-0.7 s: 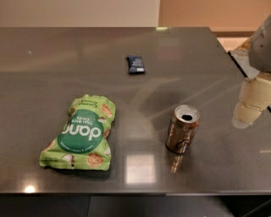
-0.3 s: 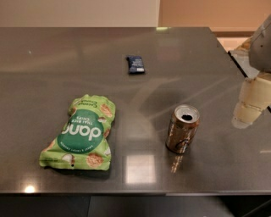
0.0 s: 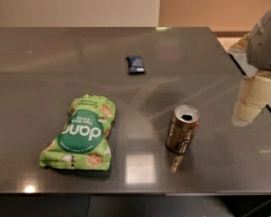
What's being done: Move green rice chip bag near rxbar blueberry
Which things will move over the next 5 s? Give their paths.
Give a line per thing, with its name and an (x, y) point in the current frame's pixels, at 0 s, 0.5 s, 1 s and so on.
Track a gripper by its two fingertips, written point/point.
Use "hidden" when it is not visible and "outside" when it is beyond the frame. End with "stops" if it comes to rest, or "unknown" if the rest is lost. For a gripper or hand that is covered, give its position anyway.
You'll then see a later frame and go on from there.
green rice chip bag: (83, 134) (83, 134) (83, 134) (83, 134) (83, 134) (83, 134) (83, 134) (83, 134) (83, 134) (83, 133) (86, 115)
robot gripper: (229, 51)/(238, 124) (199, 43)/(218, 111) (167, 38)/(196, 102) (137, 41)/(174, 98) (112, 56)/(158, 105) (87, 71)/(141, 112) (73, 88)/(133, 119) (65, 103)/(129, 124) (67, 112)/(118, 127) (72, 118)/(107, 127) (77, 101)/(106, 111)

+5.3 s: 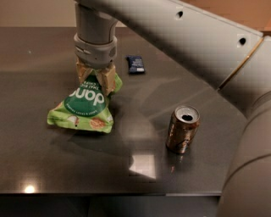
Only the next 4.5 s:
green rice chip bag: (88, 99) (99, 73) (116, 52) (122, 46) (122, 43) (131, 40) (139, 43) (144, 47) (145, 49) (152, 59)
robot gripper: (82, 84)/(106, 95) (96, 57)/(117, 72) (117, 38)/(134, 54) (124, 32)/(140, 48) (126, 29)/(141, 46) (134, 26)/(149, 43) (142, 29)/(156, 45) (147, 33)/(161, 49) (148, 35)/(162, 50) (150, 14)/(176, 51)

